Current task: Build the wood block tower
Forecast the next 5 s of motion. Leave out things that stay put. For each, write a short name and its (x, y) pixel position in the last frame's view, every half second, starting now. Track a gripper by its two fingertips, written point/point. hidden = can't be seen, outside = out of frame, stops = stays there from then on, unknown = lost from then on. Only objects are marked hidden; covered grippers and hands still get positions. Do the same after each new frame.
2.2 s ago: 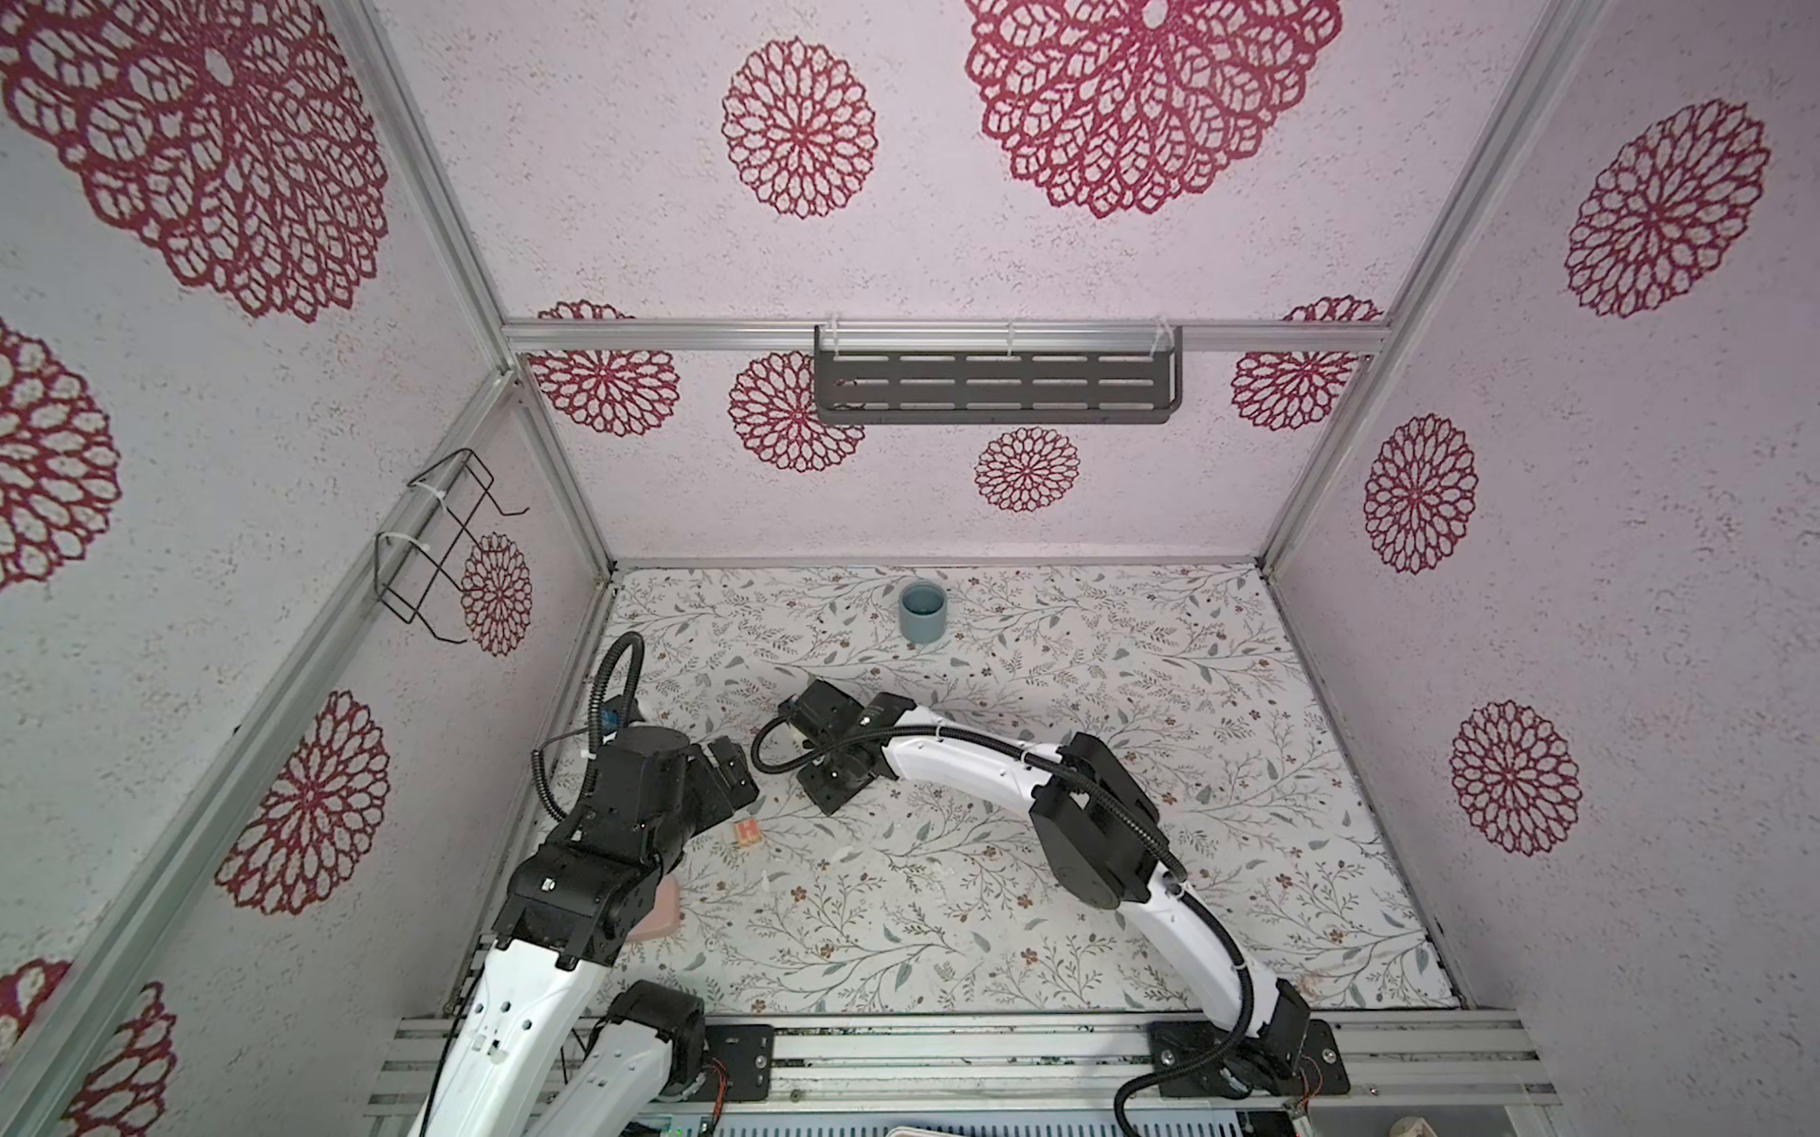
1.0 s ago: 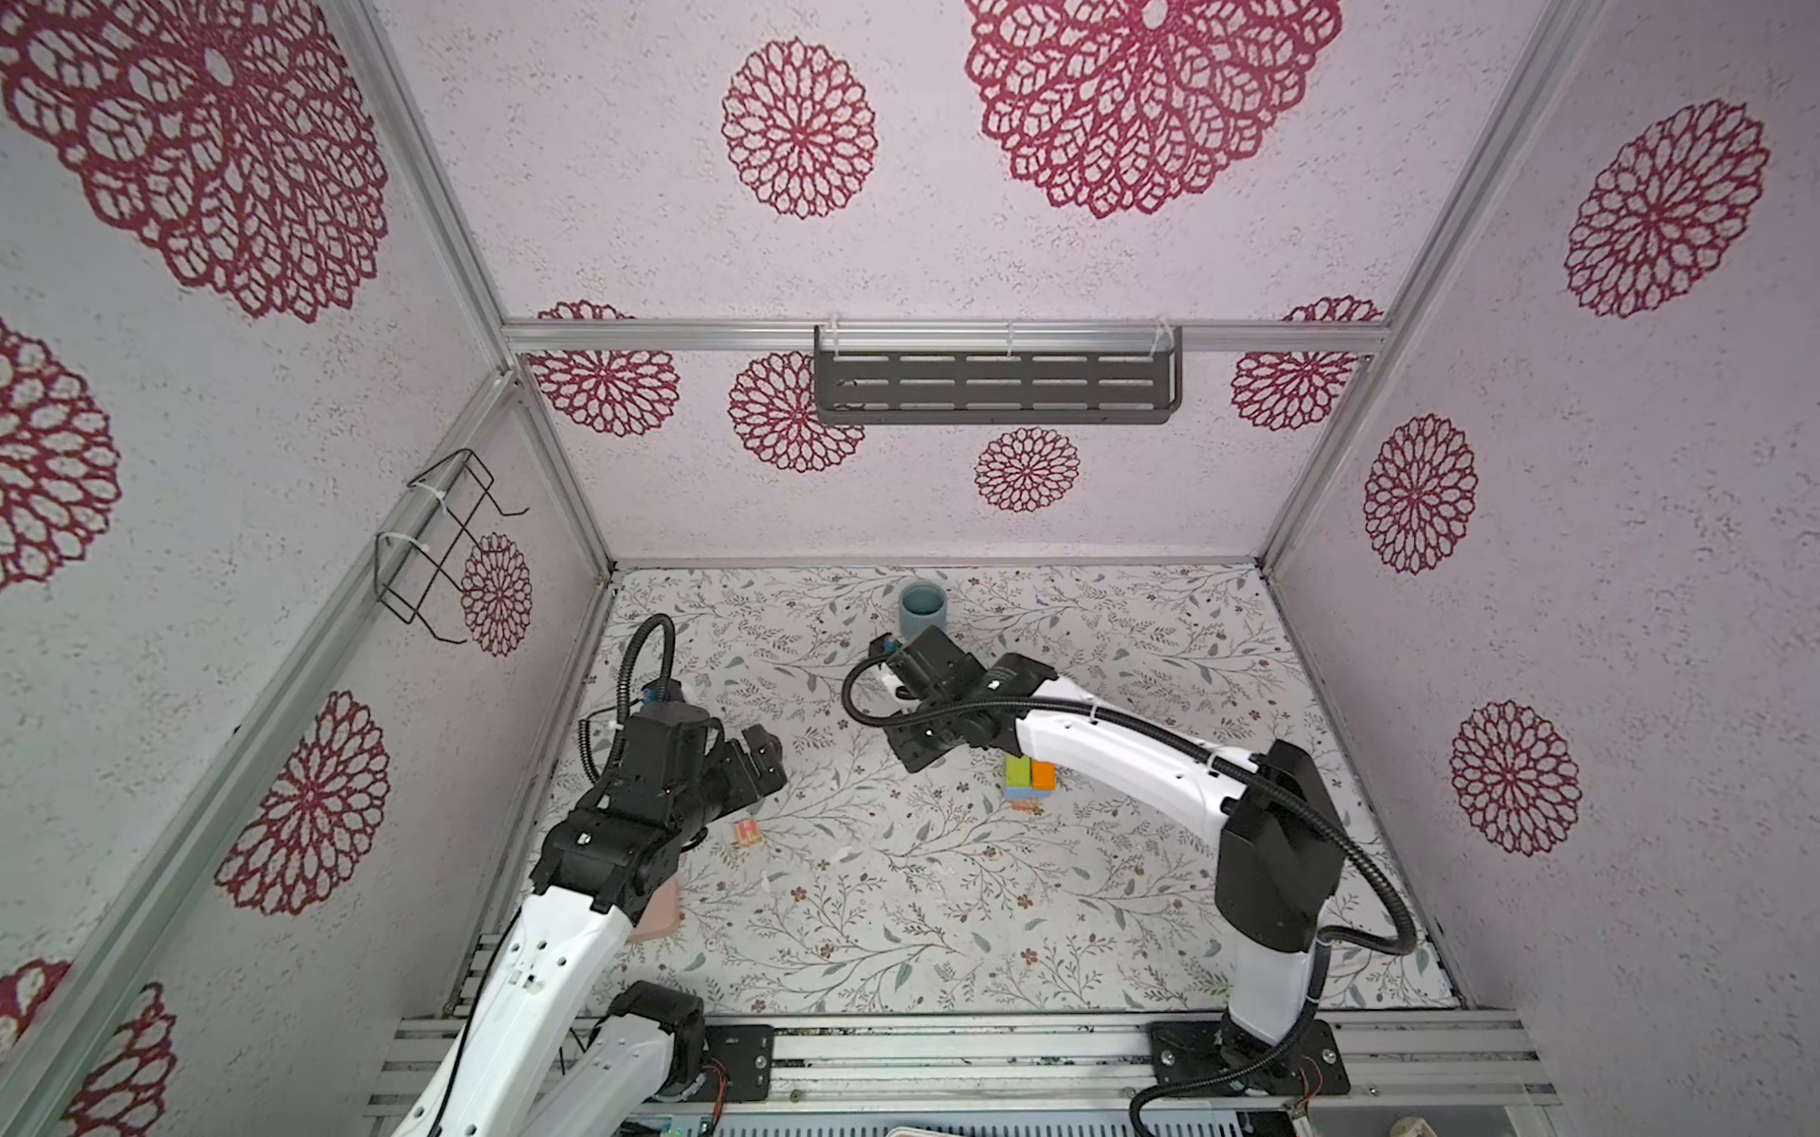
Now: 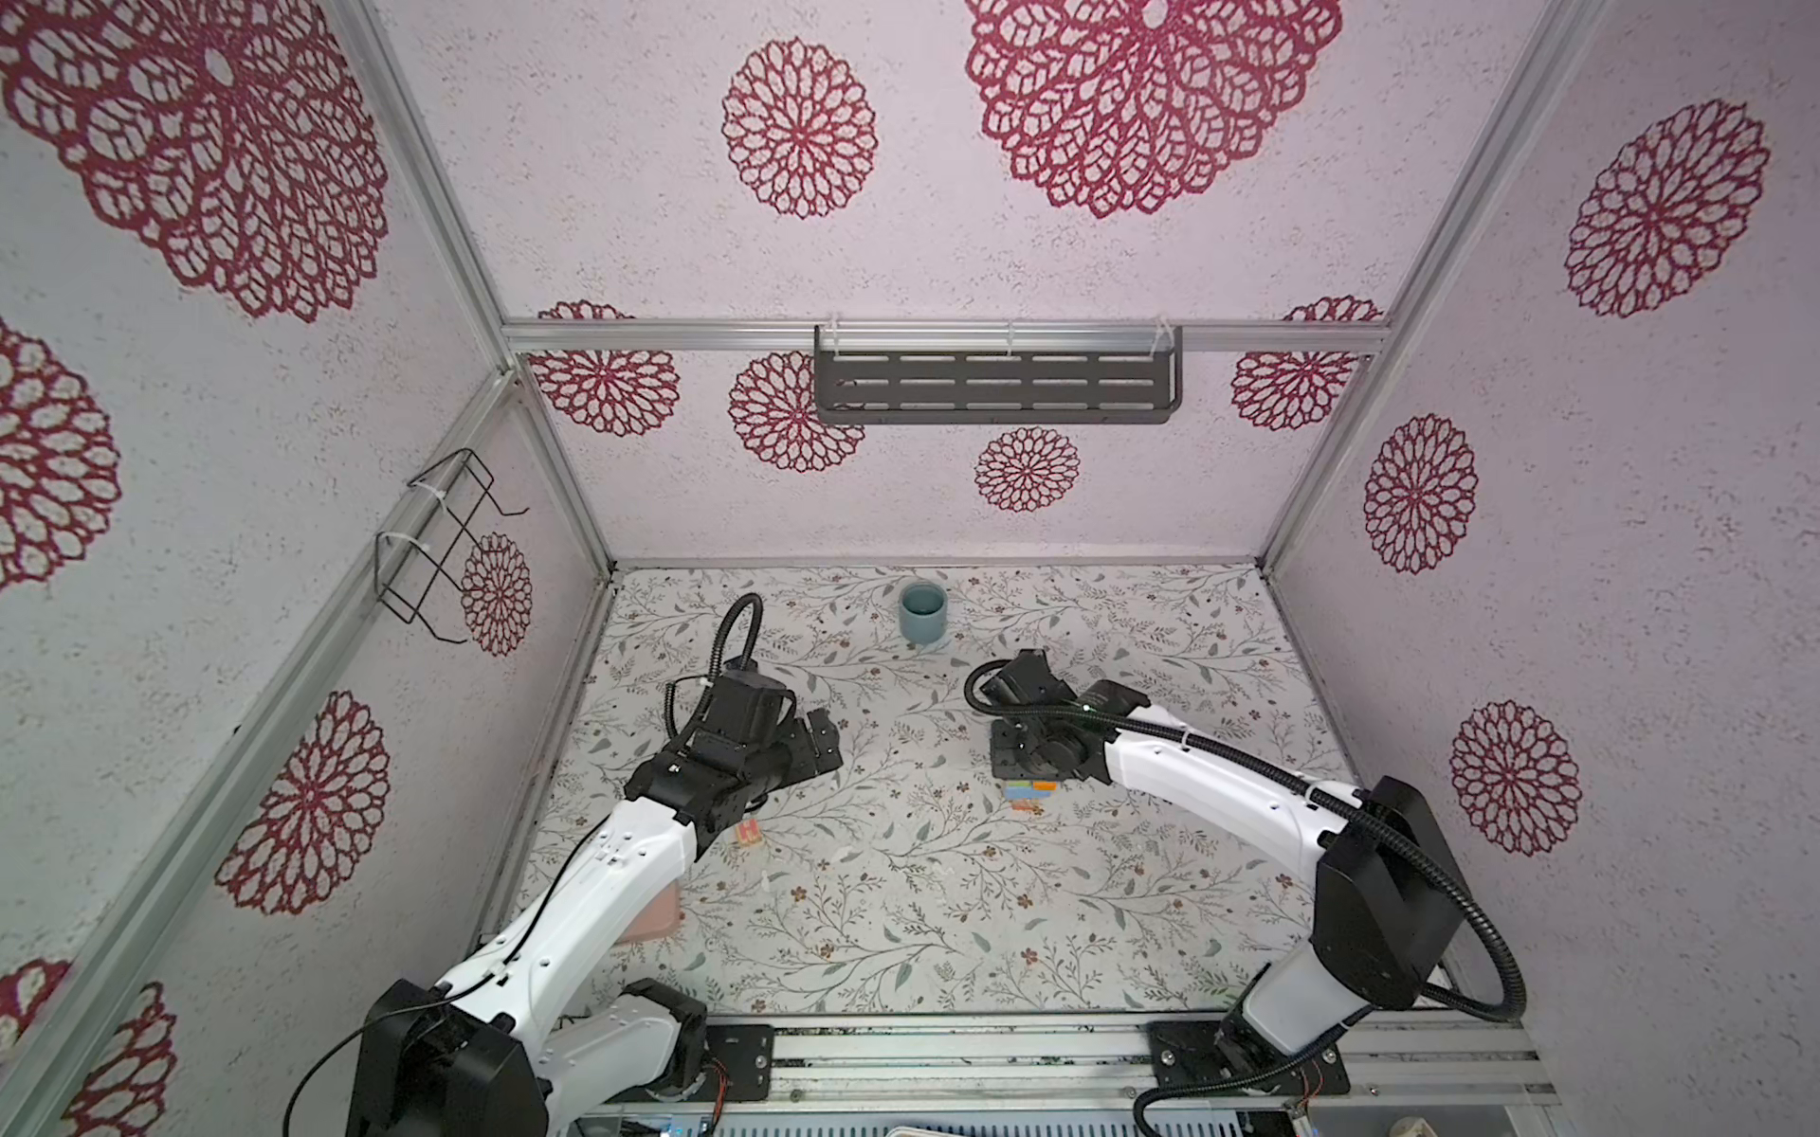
robot's left gripper: (769, 758)/(837, 734) (771, 762)/(838, 738) (771, 765)/(838, 741) (771, 767)/(837, 744) (761, 775)/(817, 754) (729, 839)/(778, 811) (718, 850)/(764, 824) (727, 827)/(764, 810) (729, 833)/(763, 816) (738, 827)/(759, 815) (768, 774)/(791, 765)
robot's right gripper: (1007, 755)/(1031, 755) (1012, 755)/(1036, 756) (1010, 757)/(1035, 758) (1004, 760)/(1038, 760) (1000, 748)/(1034, 748) (995, 715)/(1040, 714) (997, 715)/(1062, 708) (1002, 706)/(1069, 698) (1005, 702)/(1071, 695) (1014, 698)/(1080, 691) (1031, 706)/(1097, 701)

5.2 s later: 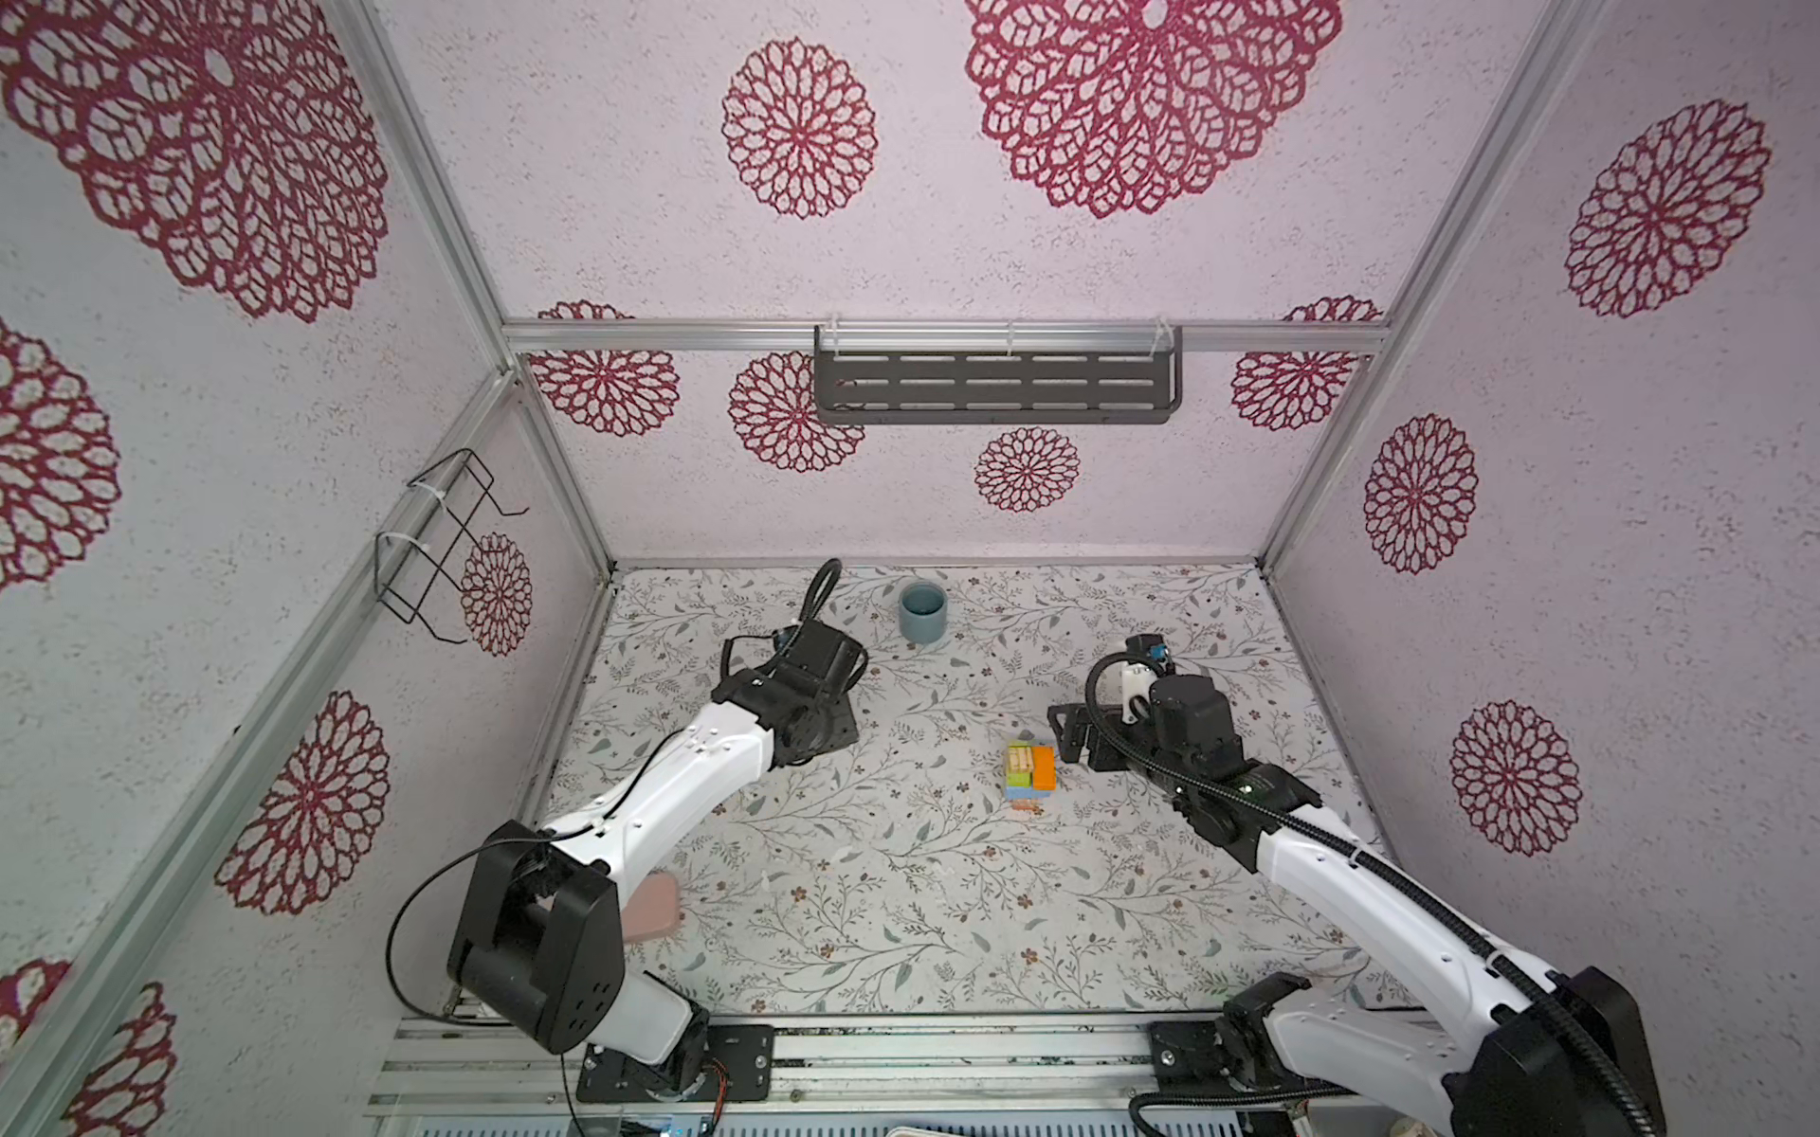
robot's left gripper: (810, 734)/(833, 727) (932, 686)/(956, 684) (1019, 694)/(1044, 693) (1043, 718)/(1068, 718) (1033, 729)/(1057, 729) (1032, 733)/(1056, 733) (1033, 736)/(1057, 735) (1028, 736)/(1064, 735) (1022, 727)/(1062, 727) (961, 688)/(1005, 684) (944, 741)/(962, 739)
robot's right gripper: (1051, 712)/(1116, 712) (1119, 719)/(1177, 742) (1132, 720)/(1186, 750) (1135, 720)/(1188, 752) (1132, 721)/(1184, 751) (1131, 721)/(1183, 751) (1130, 721)/(1181, 751) (1129, 720)/(1180, 750) (1128, 725)/(1179, 754) (1096, 737)/(1153, 760) (1076, 744)/(1138, 759)

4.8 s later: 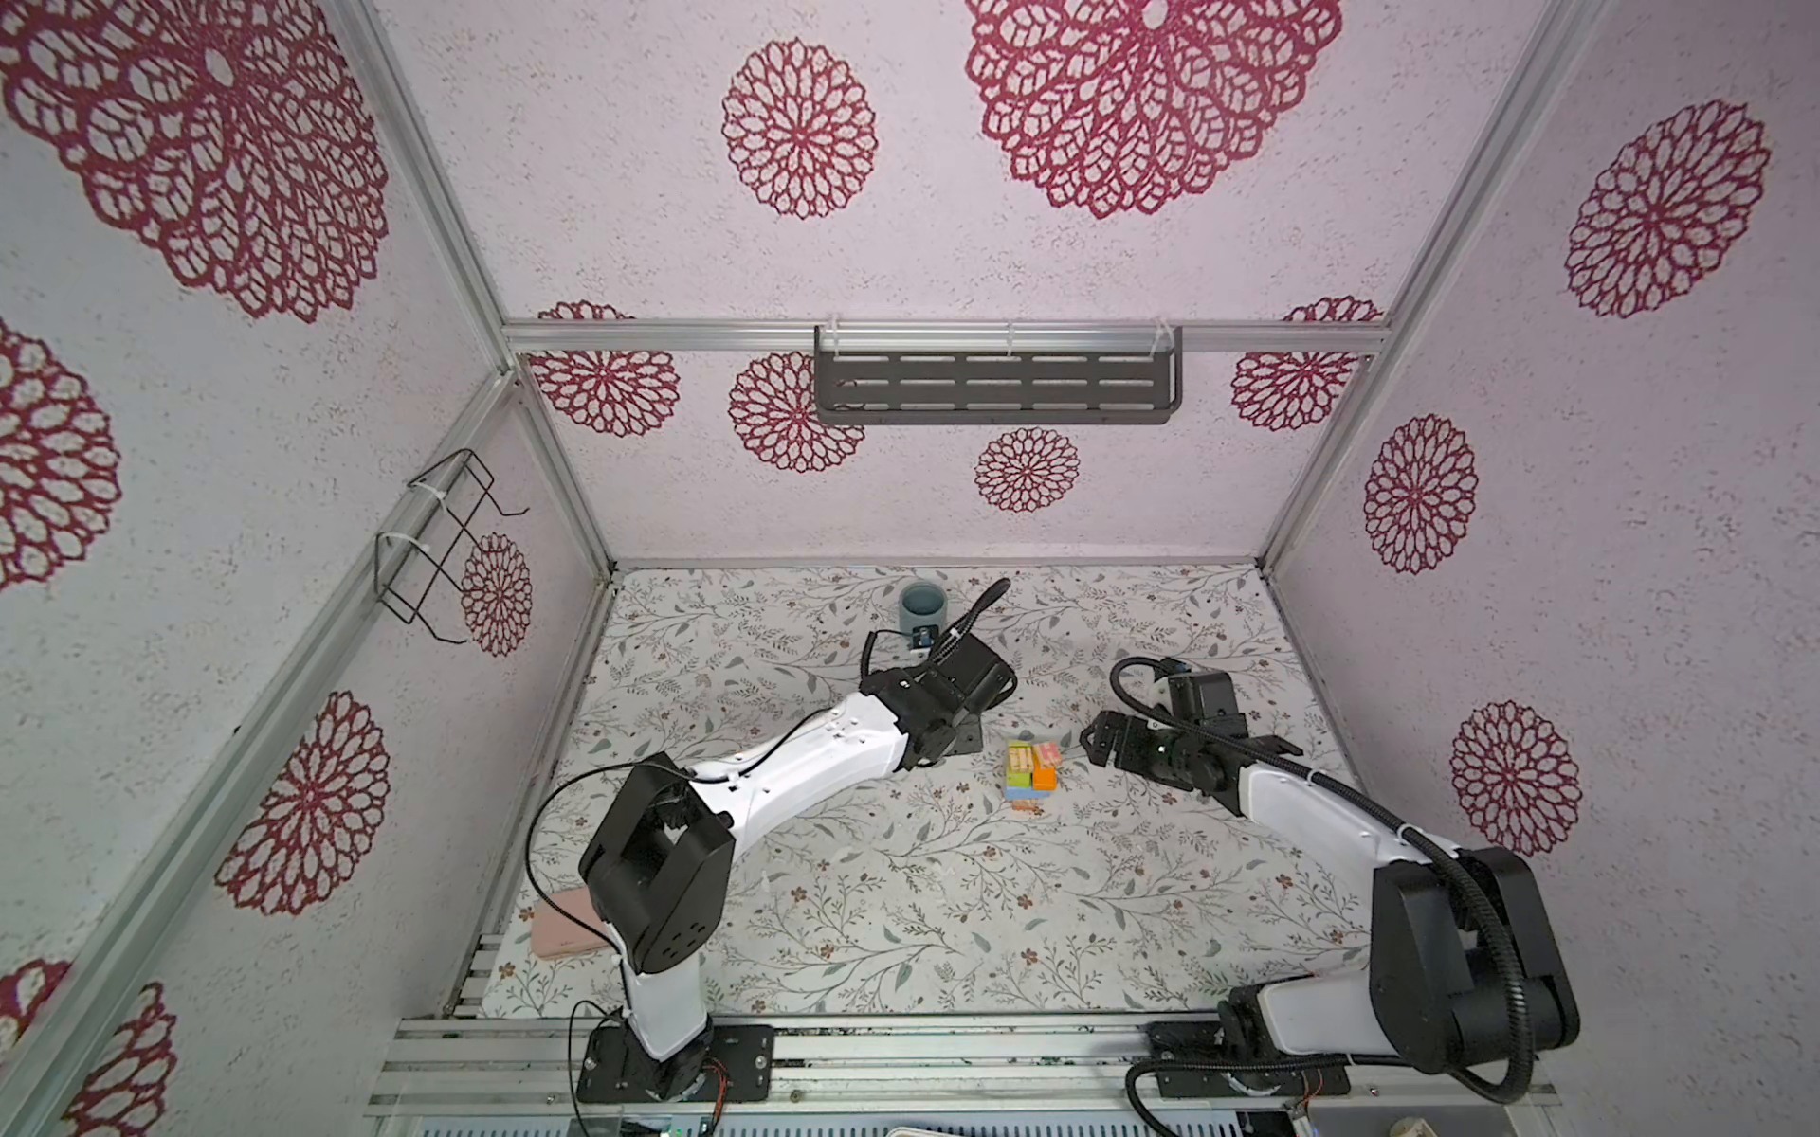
robot's left gripper: (929, 727)/(955, 725) (959, 746)/(976, 744) (979, 765)/(995, 764) (986, 760)/(1002, 759) (991, 759)/(1006, 758) (978, 758)/(994, 757) (926, 730)/(965, 726) (785, 740)/(861, 721) (728, 763)/(778, 750) (713, 773)/(772, 764) (706, 781)/(753, 774)
robot's right gripper: (1082, 738)/(1142, 756) (1069, 750)/(1131, 761) (1056, 754)/(1120, 760) (1054, 758)/(1118, 764) (1053, 759)/(1117, 765) (1058, 751)/(1125, 756) (1083, 738)/(1154, 742) (1038, 687)/(1100, 684) (985, 686)/(1042, 680) stops

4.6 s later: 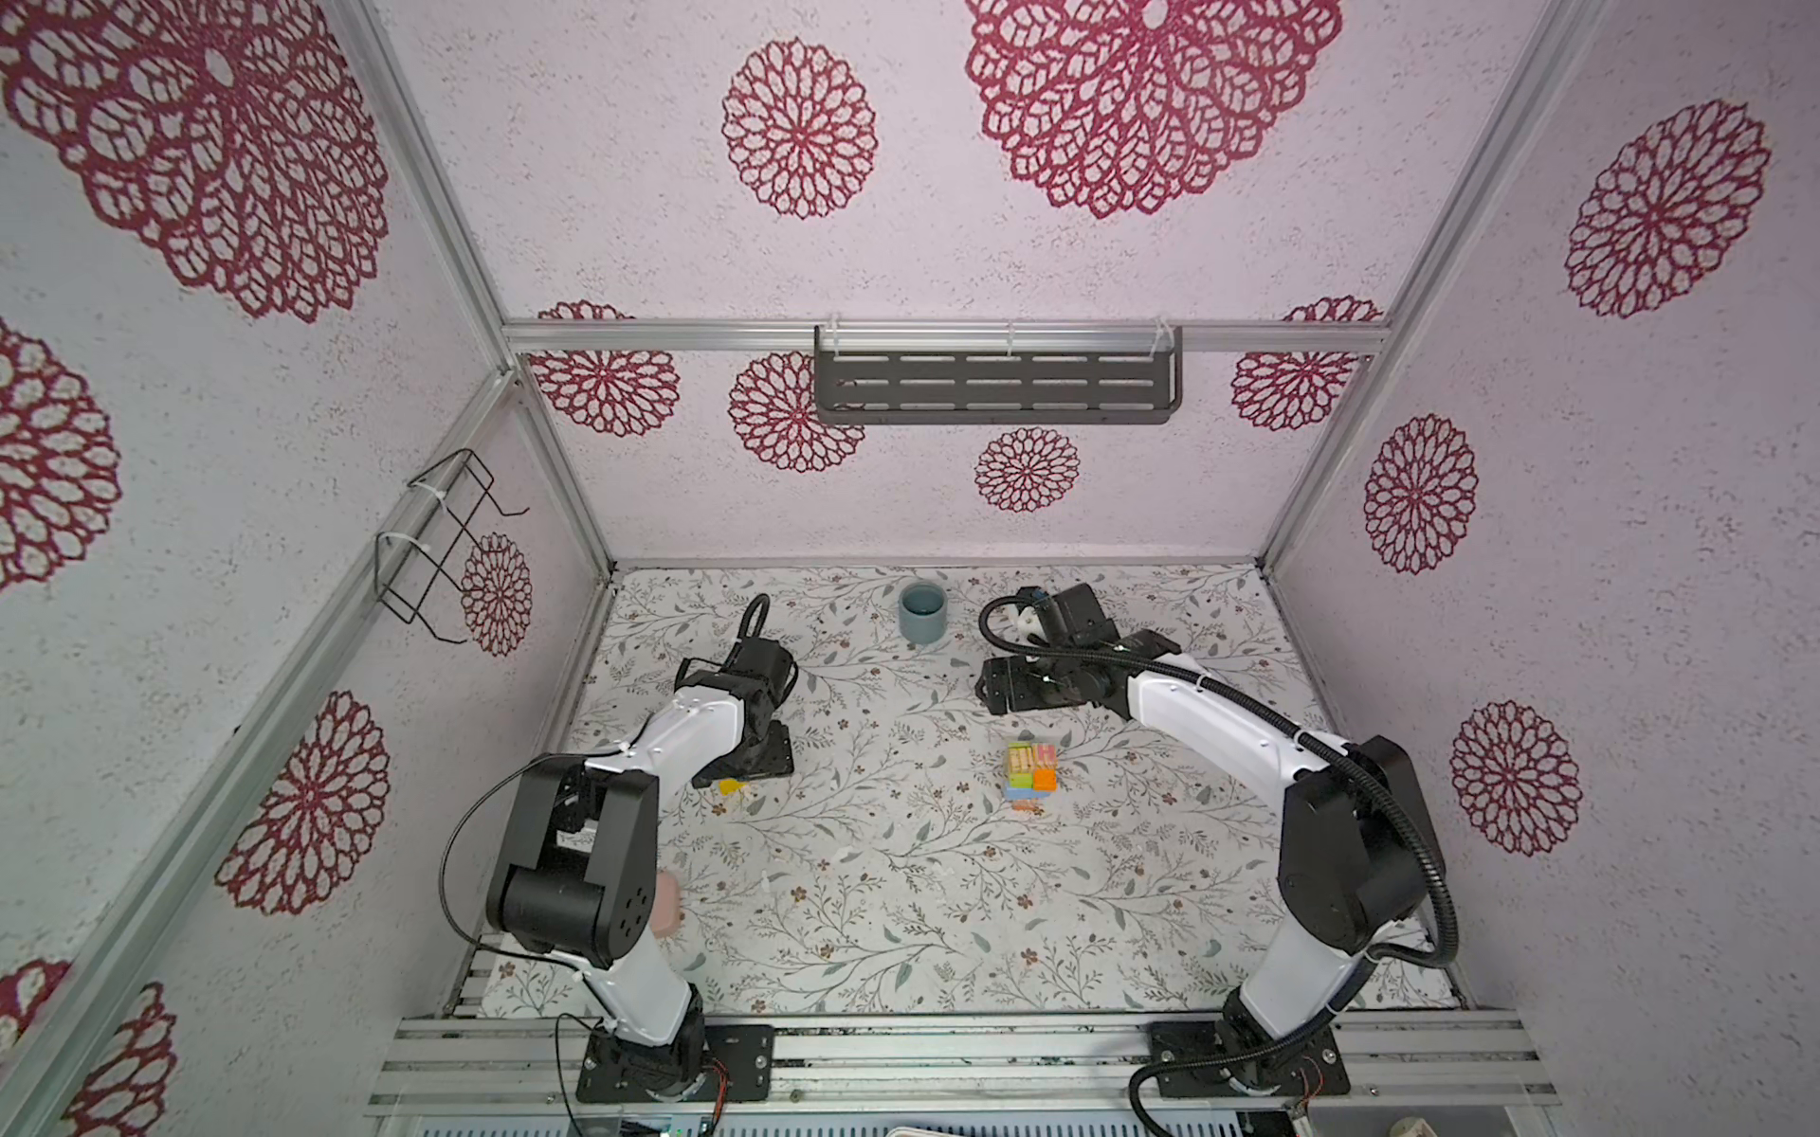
yellow triangular block: (731, 779) (732, 780) (733, 781) (738, 784) (758, 776) (831, 759) (895, 750) (916, 750) stops
robot's left gripper: (711, 775)/(769, 767) (710, 779)/(753, 771) (721, 777)/(757, 771) (729, 779)/(761, 775) (738, 779)/(760, 776) (837, 736)/(856, 730) (906, 745)/(920, 738) (918, 749)/(937, 739) (897, 748)/(932, 734) (824, 734)/(884, 718) (761, 778)/(825, 752)
robot's right gripper: (979, 690)/(1034, 684) (978, 687)/(1031, 683) (977, 687)/(1031, 682) (976, 686)/(1031, 682) (976, 686)/(1031, 682) (992, 683)/(1047, 682) (1014, 685)/(1071, 686) (1021, 692)/(1079, 692) (1026, 697)/(1085, 698) (1007, 667)/(1063, 666) (937, 699)/(982, 694)

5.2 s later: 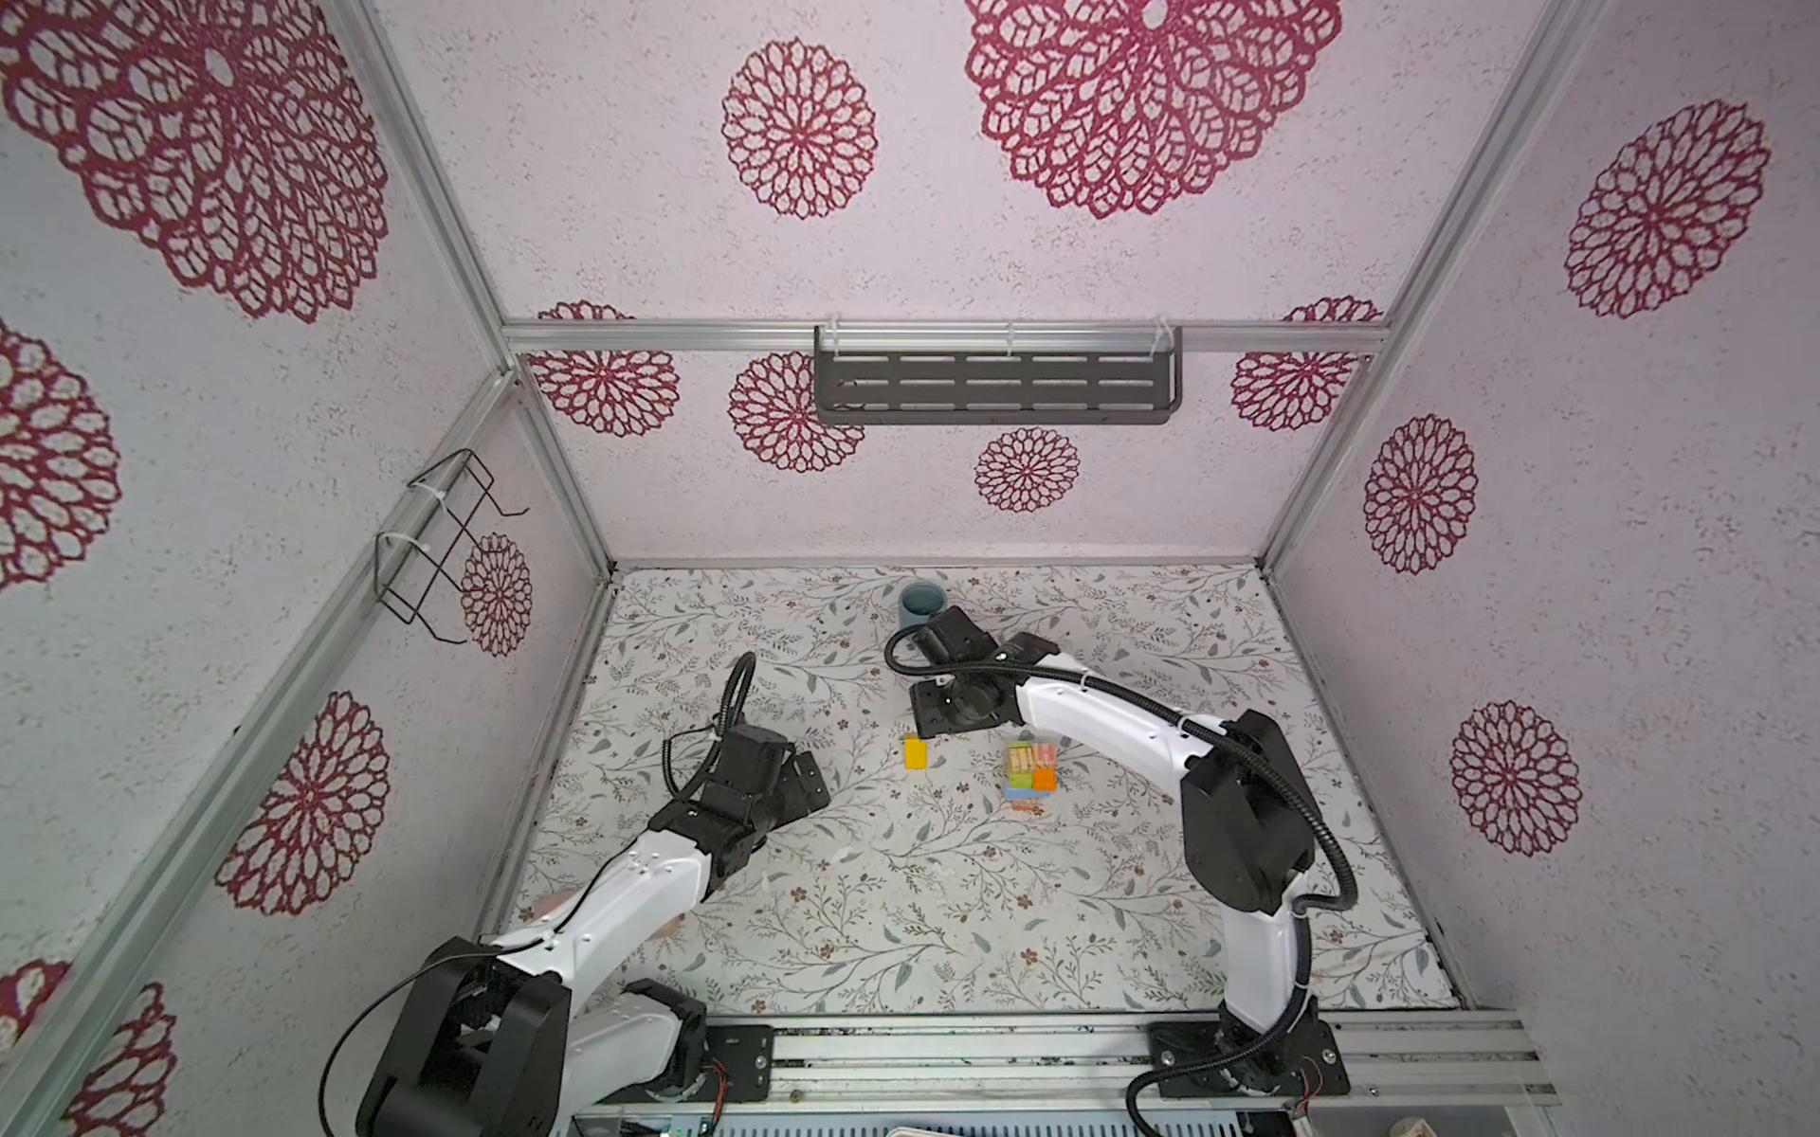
yellow triangular block: (916, 750) (916, 750) (916, 751) (918, 752) (919, 753) (955, 731) (1007, 731) (1029, 741) stops
robot's left gripper: (753, 800)/(817, 772) (743, 799)/(808, 769) (742, 799)/(807, 770) (741, 800)/(805, 771) (742, 798)/(806, 770) (759, 780)/(824, 754) (827, 746)/(894, 729) stops
robot's right gripper: (920, 716)/(962, 710) (898, 730)/(939, 723) (900, 738)/(935, 732) (902, 745)/(928, 741) (905, 745)/(926, 742) (923, 704)/(945, 700) (1012, 720)/(1035, 717) (1024, 733)/(1046, 725) stops

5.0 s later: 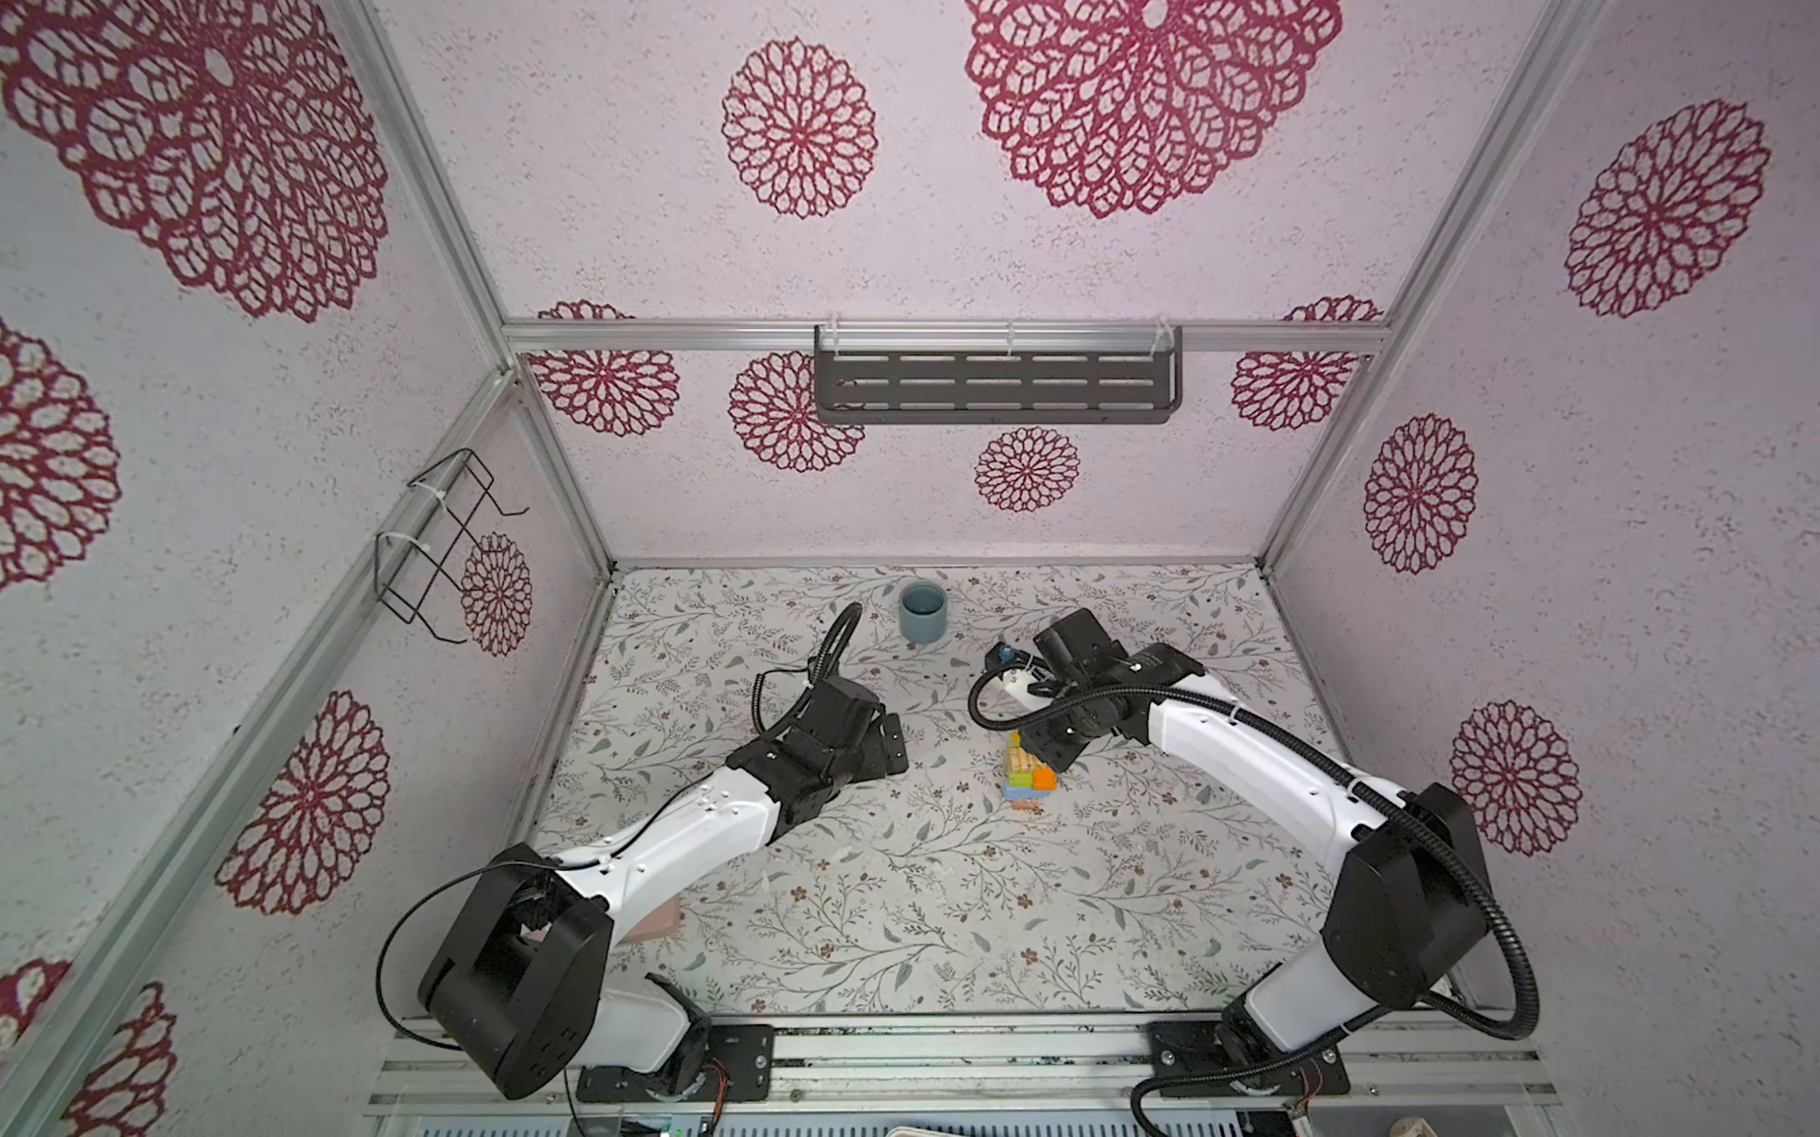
robot's left gripper: (830, 747)/(899, 734) (829, 747)/(898, 734) (829, 746)/(898, 734) (829, 744)/(898, 732) (829, 744)/(898, 732) (817, 733)/(888, 722) (697, 690)/(777, 661) (592, 740)/(672, 698) (562, 753)/(636, 714) (557, 763)/(626, 724) (595, 725)/(659, 695)
robot's right gripper: (1027, 747)/(1041, 731) (1026, 755)/(1041, 739) (1022, 757)/(1036, 741) (1023, 756)/(1038, 740) (1019, 759)/(1041, 736) (1020, 743)/(1048, 713) (1080, 710)/(1150, 673) (1116, 735)/(1197, 722) (1180, 762)/(1261, 773) (1220, 748)/(1301, 773) (1224, 742)/(1303, 770)

